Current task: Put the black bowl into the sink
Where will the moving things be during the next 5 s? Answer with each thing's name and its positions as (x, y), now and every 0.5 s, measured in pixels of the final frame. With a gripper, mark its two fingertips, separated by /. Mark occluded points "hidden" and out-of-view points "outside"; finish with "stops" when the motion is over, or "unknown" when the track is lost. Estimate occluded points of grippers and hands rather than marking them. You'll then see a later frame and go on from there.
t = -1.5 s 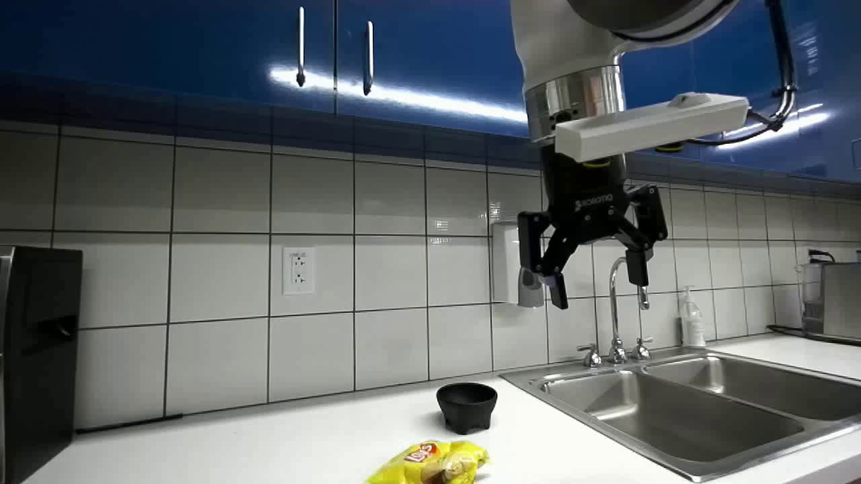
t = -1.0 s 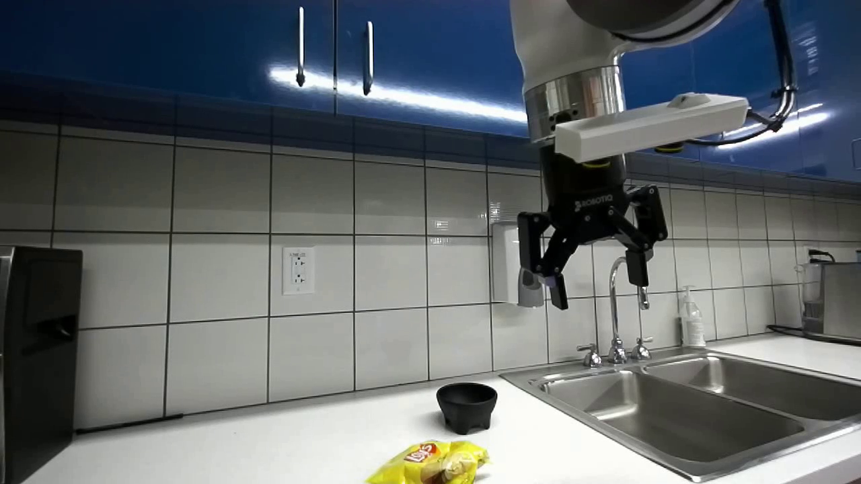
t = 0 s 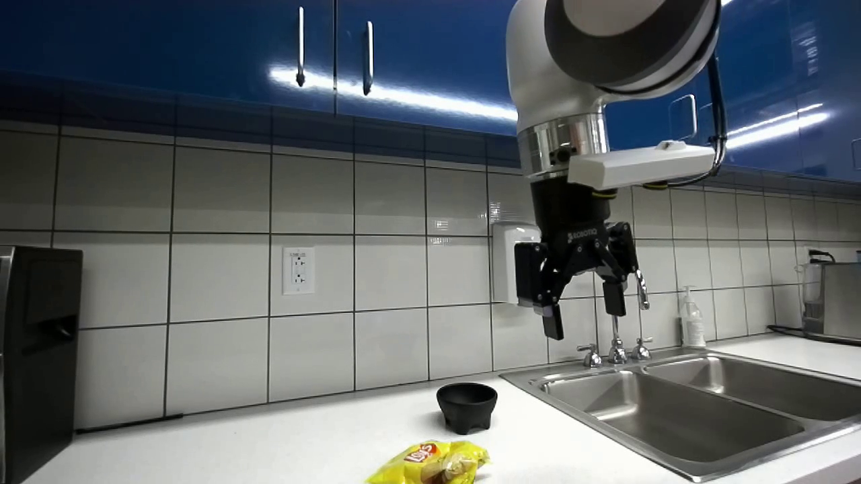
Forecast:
gripper: (610, 313)/(557, 335) (572, 323)/(531, 345) (532, 334)/(499, 357) (511, 350)/(483, 371) (497, 365)/(470, 385) (490, 375)/(463, 394) (483, 378)/(457, 397) (474, 384)/(449, 403) (470, 389)/(445, 407) (466, 397)/(449, 410) (456, 402)/(454, 404)

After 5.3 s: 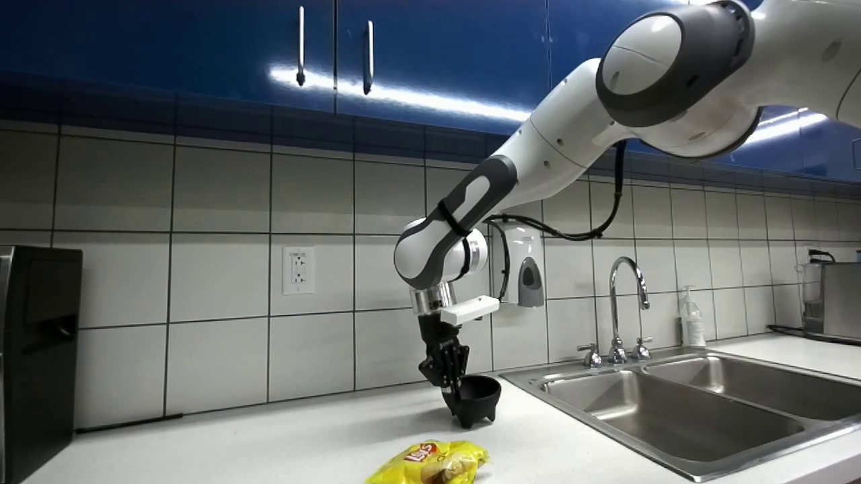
black bowl: (472, 401) (459, 380) (464, 361) (499, 351) (549, 352) (601, 357) (645, 367) (674, 385) (689, 406) (679, 413) (675, 430)
gripper: (456, 402)/(454, 403) (446, 390)/(444, 391) (441, 360)/(439, 362) (479, 351)/(476, 352) (527, 351)/(524, 352) (581, 353)/(578, 354) (621, 364)/(619, 365) (646, 379)/(643, 380) (658, 399)/(654, 399) (650, 405)/(647, 405) (647, 422)/(644, 422)

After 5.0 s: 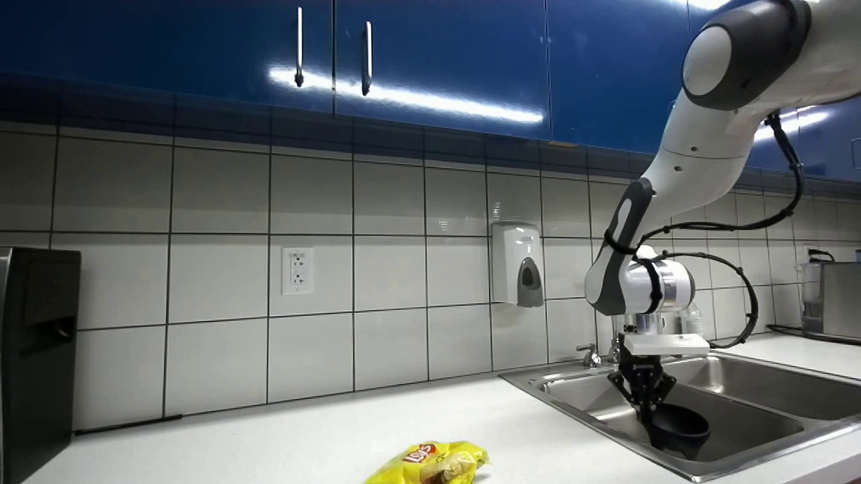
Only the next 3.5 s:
black bowl: (675, 430) (675, 448) (674, 459) stops
gripper: (647, 422)/(644, 422) (648, 444)/(644, 444) (648, 455)/(644, 455) (653, 456)/(638, 456) (660, 444)/(623, 444) (651, 414)/(612, 414) (634, 391)/(595, 391) (621, 368)/(580, 369)

